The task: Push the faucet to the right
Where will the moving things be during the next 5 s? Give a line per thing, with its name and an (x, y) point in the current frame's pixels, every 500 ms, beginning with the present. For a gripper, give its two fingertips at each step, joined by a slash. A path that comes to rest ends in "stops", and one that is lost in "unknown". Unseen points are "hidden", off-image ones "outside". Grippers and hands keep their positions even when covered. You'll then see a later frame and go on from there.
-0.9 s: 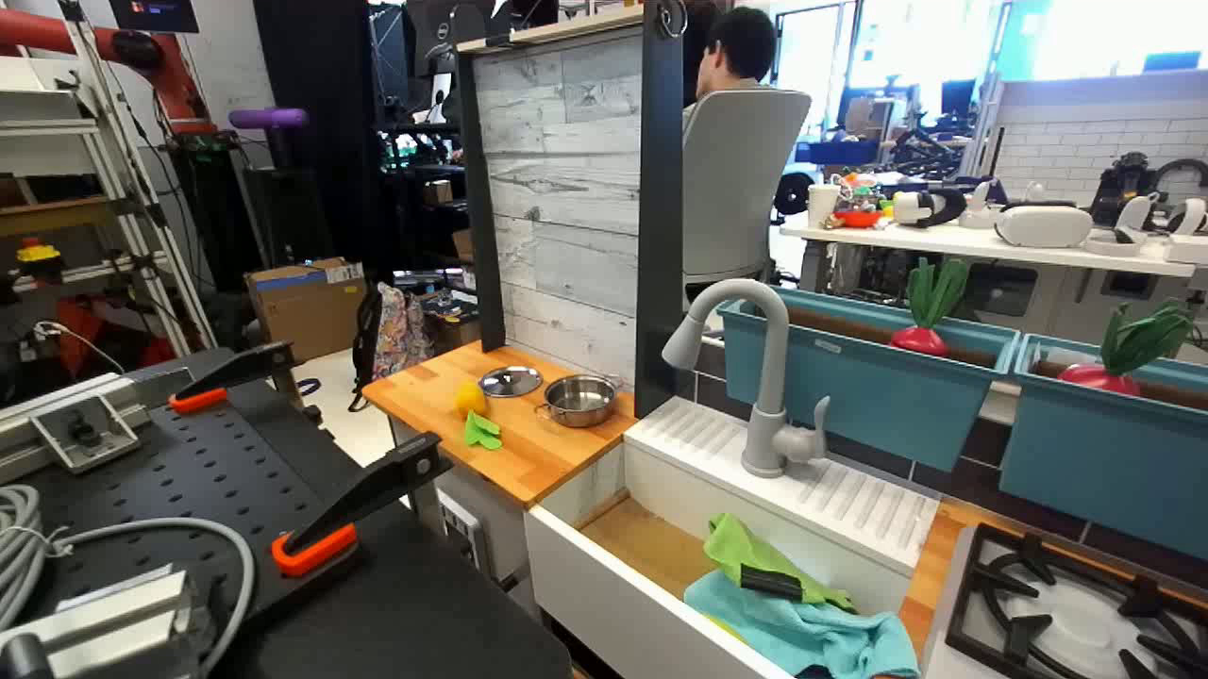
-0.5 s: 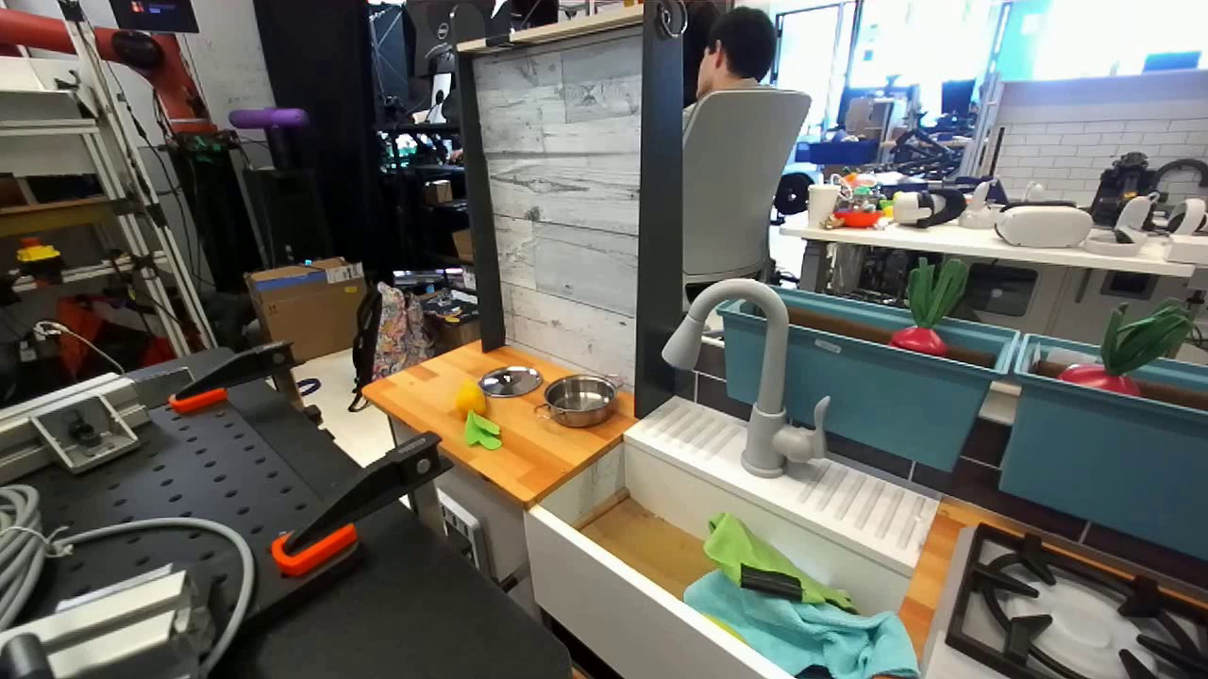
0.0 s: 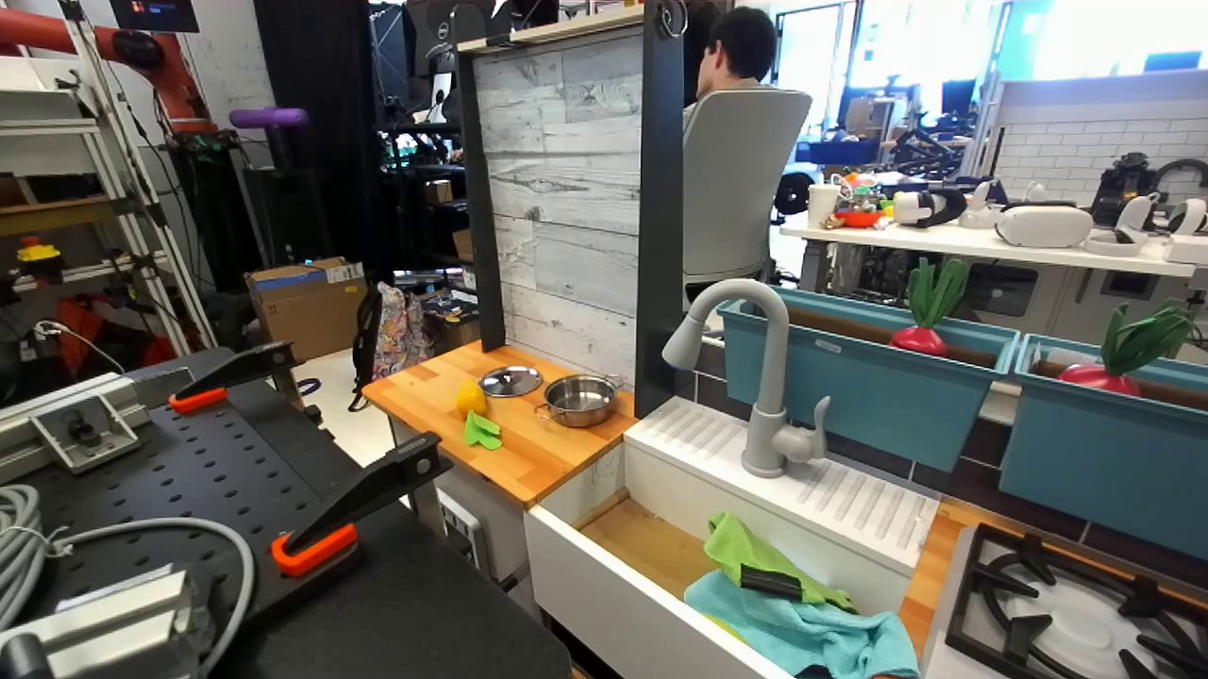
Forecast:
gripper: outside outside outside (662, 60)/(659, 58) (697, 145)/(693, 141) (692, 212)/(690, 202) (690, 286)/(686, 265) (679, 313)/(675, 287) (688, 303)/(682, 276) (697, 311)/(694, 283) (702, 322)/(700, 310)

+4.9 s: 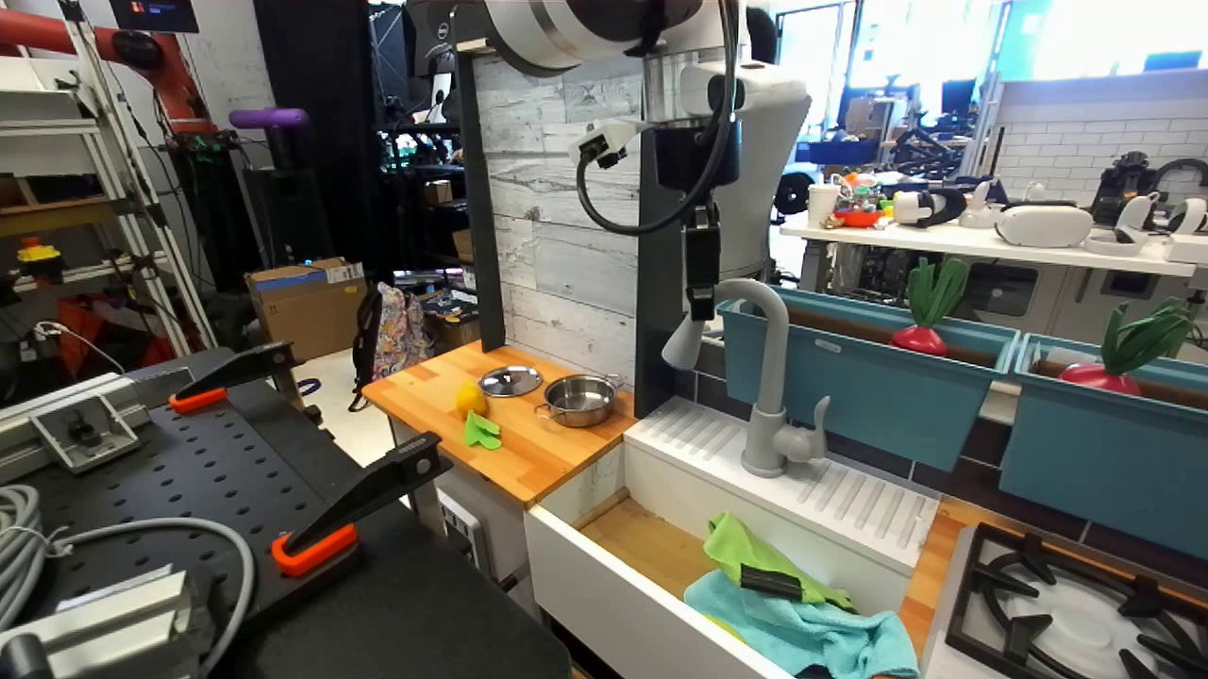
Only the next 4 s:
gripper: (703, 321)/(700, 304) (702, 325)/(699, 318) (709, 329)/(704, 322) (718, 335)/(709, 327) (722, 337)/(712, 329) (726, 339)/(715, 331) (749, 355)/(719, 336) (775, 367)/(721, 338) (774, 367)/(719, 338)

